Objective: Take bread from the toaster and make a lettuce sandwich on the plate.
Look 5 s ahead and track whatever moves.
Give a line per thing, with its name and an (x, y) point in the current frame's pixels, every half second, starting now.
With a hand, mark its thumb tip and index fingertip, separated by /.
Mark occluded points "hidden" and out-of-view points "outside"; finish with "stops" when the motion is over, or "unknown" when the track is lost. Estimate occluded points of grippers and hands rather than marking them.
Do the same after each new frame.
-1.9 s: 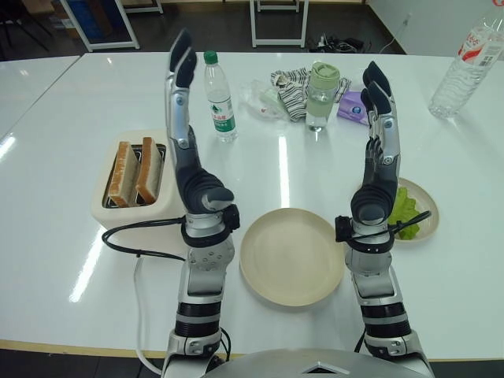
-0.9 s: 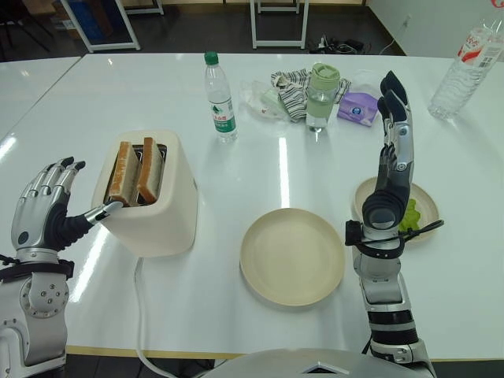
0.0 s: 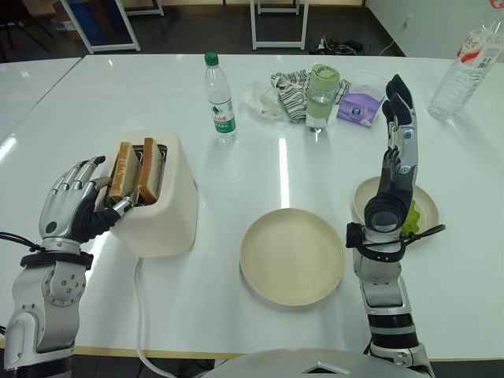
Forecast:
slice of white bread: (128, 180) (127, 178) (115, 161) (114, 143) (166, 133) (219, 143) (277, 234) (291, 263) stops
left robot hand: (132, 200)/(113, 180) (128, 195)/(111, 181) (106, 165)/(87, 154) (102, 147)/(82, 135) (143, 115)/(121, 99) (192, 109)/(170, 90) (269, 210)/(259, 194) (290, 220)/(280, 181) (220, 196)/(150, 39) (203, 206)/(143, 56) (206, 206)/(151, 61)
right robot hand: (384, 221)/(395, 94) (386, 221)/(399, 95) (387, 221)/(401, 95) (387, 221)/(401, 95) (390, 216)/(407, 89) (394, 210)/(417, 82) (410, 205)/(442, 73) (409, 205)/(439, 72) (402, 212)/(421, 154) (399, 234)/(404, 188) (395, 237)/(396, 197)

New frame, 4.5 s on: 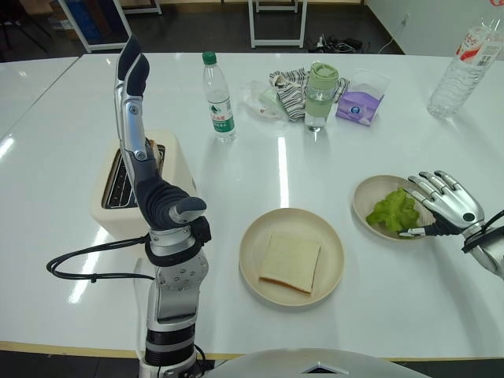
green lettuce leaf: (395, 213) (395, 214) (409, 204) (402, 195) (350, 189) (326, 211) (309, 241) (296, 262) stops
small beige plate: (395, 209) (396, 209) (414, 198) (410, 201) stops
left robot hand: (203, 206)/(143, 56) (206, 206)/(151, 61) (208, 205)/(156, 61) (209, 202)/(157, 56) (212, 192)/(163, 49) (214, 190)/(166, 46) (215, 188)/(168, 44) (216, 187)/(170, 43) (202, 183)/(157, 46) (128, 157)/(81, 63) (157, 201)/(124, 159)
right robot hand: (399, 234)/(404, 188) (395, 237)/(396, 197) (411, 223)/(409, 212) (417, 205)/(412, 187) (368, 196)/(362, 175) (346, 217)/(338, 198) (331, 246)/(320, 231) (319, 277)/(301, 243) (337, 275)/(321, 215) (416, 218)/(431, 118) (390, 227)/(414, 132)

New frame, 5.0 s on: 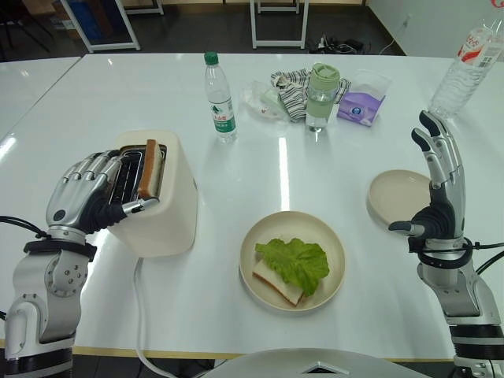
slice of white bread: (153, 178) (156, 178) (152, 179) (145, 175) (149, 177) (153, 180) (153, 178) (153, 175) (151, 170) (146, 155) (155, 139)
left robot hand: (157, 201)/(124, 159) (178, 203)/(150, 161) (153, 193)/(139, 168) (140, 182)/(130, 158) (132, 177)/(128, 148) (143, 189)/(123, 152) (151, 194)/(123, 160) (151, 190)/(130, 167) (148, 181)/(134, 166) (134, 153)/(119, 141) (126, 132)/(109, 120)
right robot hand: (390, 227)/(414, 132) (380, 232)/(406, 142) (380, 235)/(406, 146) (381, 235)/(407, 146) (381, 236)/(406, 147) (380, 236)/(405, 148) (379, 237)/(405, 150) (379, 239)/(405, 153) (378, 240)/(404, 155) stops

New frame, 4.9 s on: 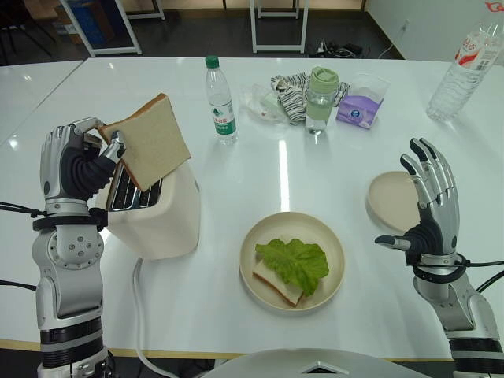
slice of white bread: (147, 141) (186, 133) (270, 196) (290, 215) (293, 231) (294, 233) (295, 235) (295, 236) (293, 246) (291, 255) (291, 258)
left robot hand: (119, 135)/(102, 123) (155, 121)/(141, 108) (251, 166)/(242, 151) (272, 185)/(264, 172) (287, 231)/(285, 206) (290, 237)/(290, 214) (292, 244)/(295, 223) (294, 250)/(298, 230) (296, 264)/(302, 245) (299, 278)/(306, 261) (287, 317)/(321, 233)
right robot hand: (376, 240)/(402, 158) (373, 234)/(397, 153) (375, 220)/(390, 141) (364, 232)/(362, 158) (361, 234)/(358, 159) (355, 246)/(343, 175) (349, 259)/(328, 191) (340, 273)/(311, 212) (337, 289)/(303, 233) (337, 305)/(298, 254) (340, 299)/(302, 257)

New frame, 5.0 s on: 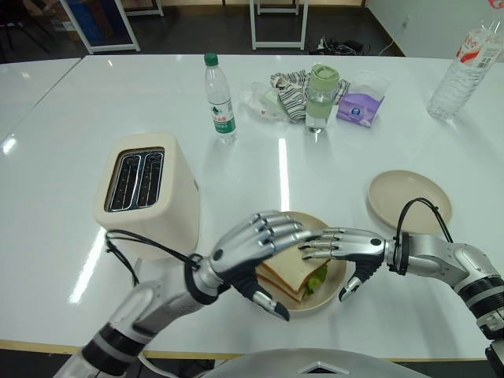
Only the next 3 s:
slice of white bread: (287, 269) (287, 270) (288, 258) (289, 246) (290, 237) stops
slice of white bread: (291, 258) (291, 258) (291, 246) (291, 234) (291, 224) stops
green lettuce leaf: (294, 265) (295, 266) (295, 254) (295, 242) (295, 232) stops
large beige plate: (293, 261) (293, 261) (293, 249) (294, 236) (294, 227) stops
left robot hand: (287, 317)/(321, 233) (213, 287)/(250, 204) (227, 281)/(252, 221) (240, 274)/(254, 239) (238, 266)/(241, 235) (174, 253)/(168, 143) (109, 240)/(95, 52)
right robot hand: (340, 299)/(302, 257) (365, 266)/(324, 197) (351, 272)/(324, 220) (338, 277)/(323, 244) (339, 278)/(334, 247) (394, 259)/(395, 168) (450, 241)/(456, 89)

